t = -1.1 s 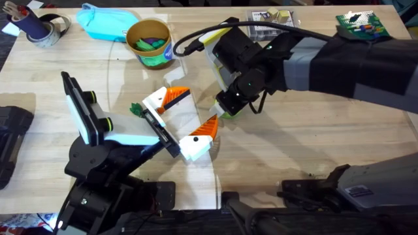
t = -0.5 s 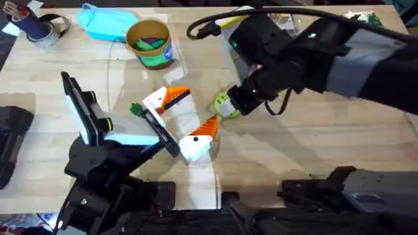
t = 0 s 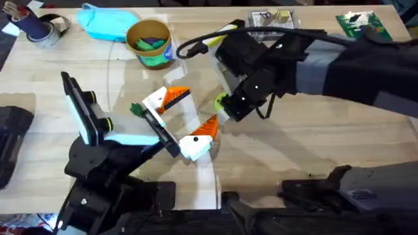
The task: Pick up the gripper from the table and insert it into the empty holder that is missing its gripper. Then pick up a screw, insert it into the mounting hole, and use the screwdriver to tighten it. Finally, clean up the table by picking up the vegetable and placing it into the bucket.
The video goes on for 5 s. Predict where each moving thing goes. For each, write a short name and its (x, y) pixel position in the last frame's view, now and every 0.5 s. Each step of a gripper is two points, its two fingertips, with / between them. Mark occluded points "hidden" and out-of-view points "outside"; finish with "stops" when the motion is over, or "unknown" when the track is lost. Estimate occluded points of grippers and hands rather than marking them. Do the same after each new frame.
robot's left gripper: (192, 92)/(217, 116) (192, 92)/(217, 116) (192, 92)/(217, 116) (194, 94)/(218, 119) (203, 101)/(224, 133) stops
robot's right gripper: (225, 117)/(235, 108) (230, 114)/(230, 114) (234, 114)/(234, 114) (221, 68)/(221, 68) (189, 89)/(189, 89) (180, 87)/(180, 87) (177, 94)/(177, 94) (173, 100)/(173, 100) (174, 103)/(174, 103) (169, 109)/(177, 98) (167, 113)/(190, 82)

